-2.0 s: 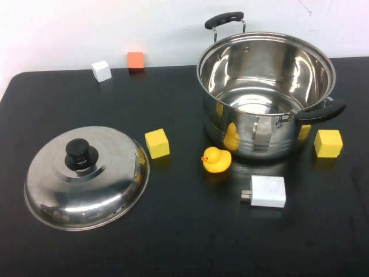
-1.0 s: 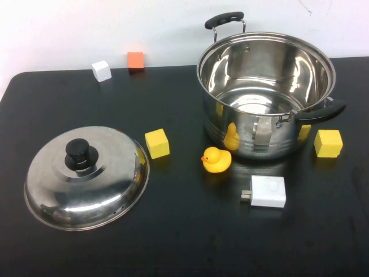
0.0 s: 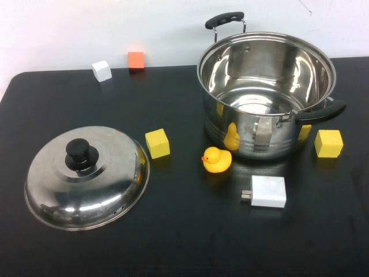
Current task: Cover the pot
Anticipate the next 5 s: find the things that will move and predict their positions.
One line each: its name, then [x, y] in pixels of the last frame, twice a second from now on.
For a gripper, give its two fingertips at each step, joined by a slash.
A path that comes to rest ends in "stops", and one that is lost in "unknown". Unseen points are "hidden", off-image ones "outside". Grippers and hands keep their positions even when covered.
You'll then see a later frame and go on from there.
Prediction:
steel pot lid with black knob: [87, 178] [87, 178] [88, 179] [92, 121] [213, 63] [263, 50] [266, 60] [269, 62] [268, 60] [253, 43] [202, 29]
robot's left gripper: outside [59, 111]/[94, 120] [77, 146]/[99, 147] [73, 85]/[90, 81] outside [282, 13]/[301, 18] [275, 16]/[294, 22] [277, 19]/[296, 24] [277, 26]/[295, 30] [266, 7]/[286, 11] outside

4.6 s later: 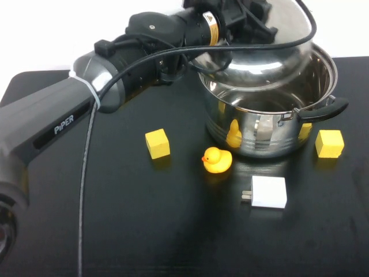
steel pot lid with black knob: [250, 39] [190, 26] [203, 35] [254, 55] [261, 62] [269, 68] stops
robot's left gripper: outside/[277, 1] outside [225, 8]/[248, 9] [262, 15]/[284, 14] [279, 28]/[301, 30] [280, 28]/[303, 30] [275, 35]/[300, 37] [262, 20]/[300, 24] outside outside outside

